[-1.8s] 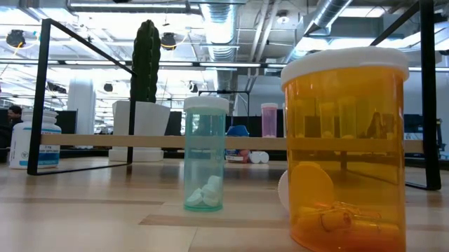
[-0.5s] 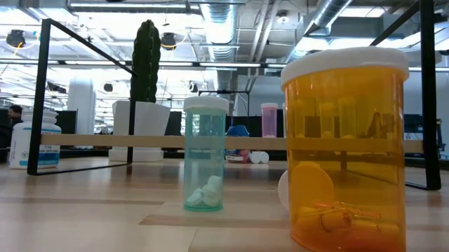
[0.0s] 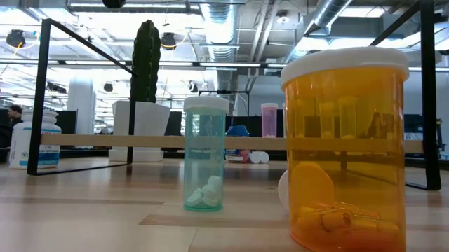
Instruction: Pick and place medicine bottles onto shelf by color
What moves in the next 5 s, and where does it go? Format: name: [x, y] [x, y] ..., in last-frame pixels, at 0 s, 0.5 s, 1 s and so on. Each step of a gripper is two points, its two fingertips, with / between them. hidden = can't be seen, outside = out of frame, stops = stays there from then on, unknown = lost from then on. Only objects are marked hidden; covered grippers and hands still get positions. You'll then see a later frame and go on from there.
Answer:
left gripper: outside outside outside [212, 8]/[205, 0] [238, 4]/[231, 0] outside outside outside outside outside outside

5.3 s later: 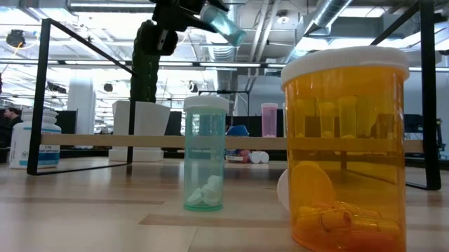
teal pill bottle: [223, 25] [196, 70] [178, 99] [189, 109] [201, 115] [199, 119] stops
left gripper: [217, 31]/[229, 11] [188, 68]/[204, 64] [175, 93]/[181, 95] [187, 102]/[190, 104] [199, 107]/[202, 110] [197, 112]/[199, 115] [196, 114]/[199, 116] [189, 113]/[201, 115] [199, 98]/[209, 106] [202, 58]/[217, 48] outside

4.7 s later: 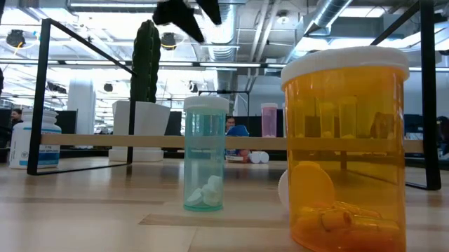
left gripper: [203, 42]/[220, 25] outside outside outside [150, 8]/[165, 0] [149, 9]/[164, 2] [149, 9]/[163, 3] outside outside outside outside
right gripper: outside outside [273, 83]/[287, 84] [264, 111]/[282, 111] [255, 139]/[276, 138] [254, 153]/[274, 153] [257, 156]/[273, 156] outside outside outside outside

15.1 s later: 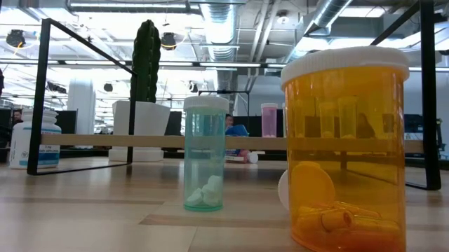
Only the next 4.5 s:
red pill bottle: hidden hidden hidden hidden hidden hidden hidden [245, 25] [241, 53] [235, 94]
right gripper: outside outside outside outside outside outside outside [242, 21]/[251, 27] [239, 49]/[247, 53] [233, 90]/[241, 90]

